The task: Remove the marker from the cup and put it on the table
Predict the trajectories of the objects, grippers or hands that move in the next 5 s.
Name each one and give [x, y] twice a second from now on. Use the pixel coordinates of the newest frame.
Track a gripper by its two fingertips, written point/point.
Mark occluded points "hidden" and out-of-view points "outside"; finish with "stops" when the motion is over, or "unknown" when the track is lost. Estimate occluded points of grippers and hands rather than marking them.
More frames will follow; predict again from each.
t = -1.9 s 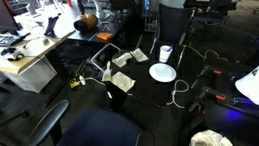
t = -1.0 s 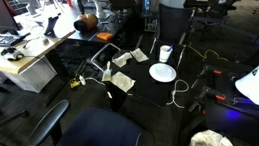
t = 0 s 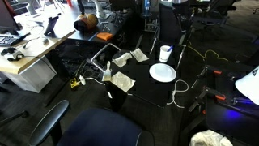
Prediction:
gripper: [177, 25]/[182, 34] [177, 29]/[181, 38] [176, 30]/[181, 38] [169, 34]/[173, 42] [166, 40]/[170, 48] [166, 43]/[169, 48] [166, 44]/[168, 48] [165, 47]/[167, 49] [166, 48]/[167, 51] stops

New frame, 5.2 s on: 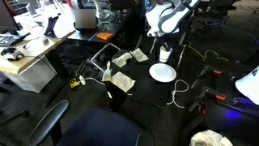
white marker with blue cap: [167, 52] [168, 49] [170, 45] [171, 42] [172, 39] [169, 39] [162, 44] [155, 54] [147, 64] [140, 70] [137, 74]
gripper: [167, 51]/[168, 52] [167, 50]/[168, 51] [168, 46]/[169, 47] [172, 41]/[173, 42] [174, 37]/[175, 38] [171, 36]/[172, 37] [164, 43]/[164, 44] [156, 54]/[156, 55] [150, 63]/[149, 65] [142, 70]/[141, 71] [138, 73]/[137, 74]

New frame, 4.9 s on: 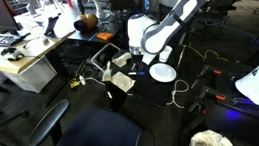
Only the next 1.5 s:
gripper: [139, 73]/[138, 74] [138, 72]/[136, 74] [140, 68]/[134, 74] [141, 64]/[134, 72]

